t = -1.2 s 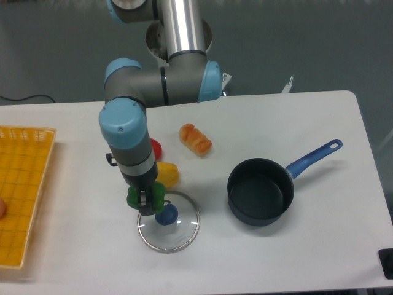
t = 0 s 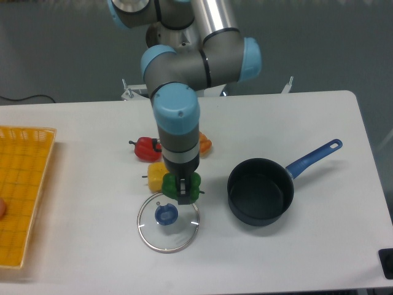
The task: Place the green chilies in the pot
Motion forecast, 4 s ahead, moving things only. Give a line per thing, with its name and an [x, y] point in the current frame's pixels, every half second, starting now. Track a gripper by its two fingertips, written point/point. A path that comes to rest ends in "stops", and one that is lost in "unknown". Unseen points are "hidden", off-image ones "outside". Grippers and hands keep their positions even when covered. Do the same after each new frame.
green bell pepper: [182, 186] [208, 182] [235, 181] [251, 183] [257, 185] [258, 187] [258, 189] [260, 191] [267, 194]
gripper: [184, 199]/[184, 177] [213, 193]/[212, 172] [239, 192]/[239, 171] [256, 197]/[256, 176] [262, 196]/[262, 176] [261, 198]/[260, 177] [262, 200]/[261, 180] [261, 203]/[260, 179] [260, 204]/[258, 173]

